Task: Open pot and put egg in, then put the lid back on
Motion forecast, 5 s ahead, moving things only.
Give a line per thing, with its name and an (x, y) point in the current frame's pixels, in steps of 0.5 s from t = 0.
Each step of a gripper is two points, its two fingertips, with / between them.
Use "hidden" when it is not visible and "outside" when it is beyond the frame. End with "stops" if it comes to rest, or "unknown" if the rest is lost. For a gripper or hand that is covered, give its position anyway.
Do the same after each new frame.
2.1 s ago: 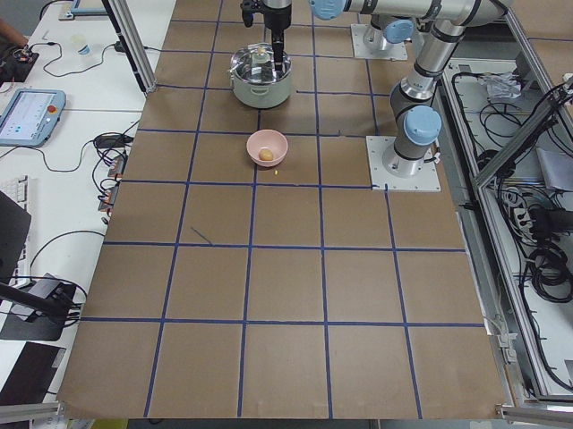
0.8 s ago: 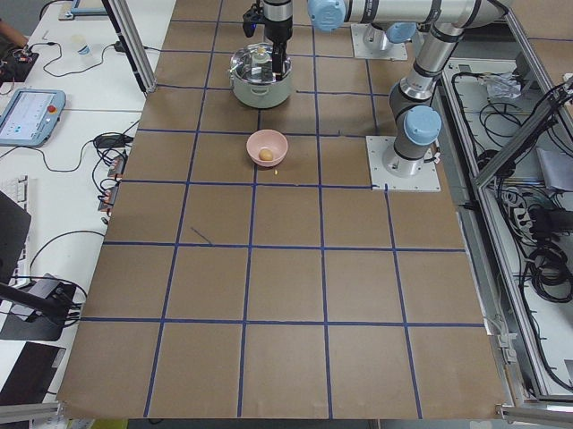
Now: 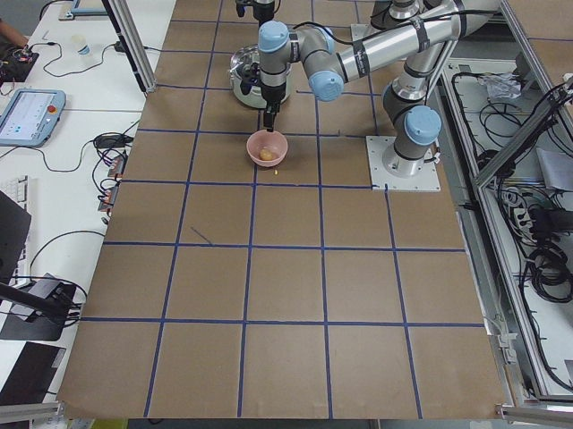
glass pot lid: (260, 63) (260, 63) (260, 63) (260, 63) (261, 53) (264, 28) (267, 3) stops
robot's left gripper: (271, 132)/(277, 113) (269, 140)/(277, 123) (267, 147)/(276, 131) (265, 151)/(275, 136) (264, 154)/(275, 140) (262, 156)/(275, 142) (263, 157)/(275, 143) (264, 159)/(276, 145) stops
robot's right gripper: (263, 56)/(264, 43) (261, 62)/(262, 49) (262, 64)/(262, 51) (262, 64)/(262, 53) (260, 62)/(261, 55) (260, 42)/(260, 34) outside outside stops

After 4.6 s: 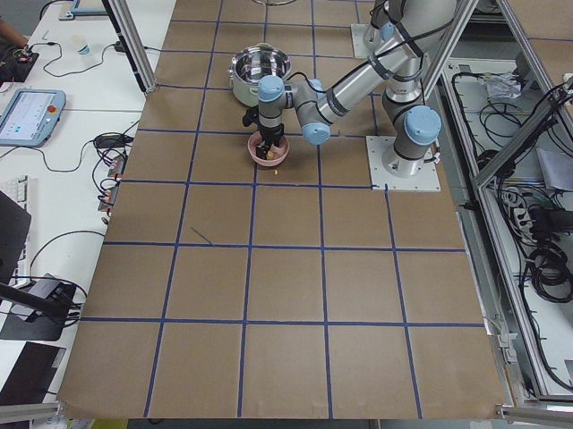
brown egg: (269, 155) (270, 155) (271, 155) (271, 155) (271, 155) (271, 155) (270, 149) (269, 140) (259, 115) (249, 89) (245, 78)
robot's left gripper: (265, 161)/(276, 147) (265, 161)/(276, 148) (265, 161)/(275, 149) (266, 159)/(273, 152) (266, 159)/(273, 152) (267, 159)/(273, 152) (264, 157)/(271, 150) (263, 147)/(269, 139) (253, 125)/(258, 117) (242, 97)/(245, 88) (237, 78)/(238, 69)

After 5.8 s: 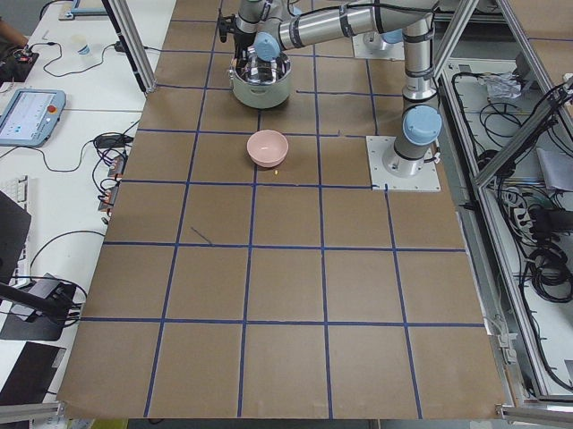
glass pot lid: (269, 0) (269, 0) (269, 0) (269, 0) (269, 0) (269, 0) (267, 7) (264, 23) (261, 46) (259, 58) (259, 61)
robot's left gripper: (238, 71)/(237, 62) (242, 72)/(238, 63) (244, 72)/(240, 64) (244, 74)/(239, 66) (244, 76)/(238, 67) (246, 72)/(237, 58) (248, 67)/(239, 52) (252, 74)/(245, 59) (267, 79)/(264, 63) (272, 68)/(274, 52) (267, 66)/(271, 49)
robot's right gripper: outside outside outside outside outside outside outside (265, 17)/(265, 10) (262, 47)/(263, 40) (261, 59)/(261, 51) (259, 60)/(259, 53)

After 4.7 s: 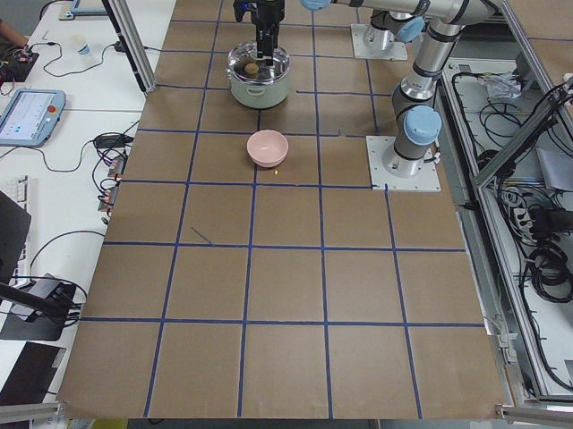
robot's right gripper: (260, 60)/(260, 52) (259, 61)/(259, 54) (259, 63)/(259, 55) (259, 63)/(259, 55) (259, 63)/(259, 55) (260, 63)/(259, 55) (260, 63)/(260, 55) (260, 62)/(259, 55) (259, 62)/(259, 54) (257, 59)/(257, 46) (262, 31)/(263, 18)

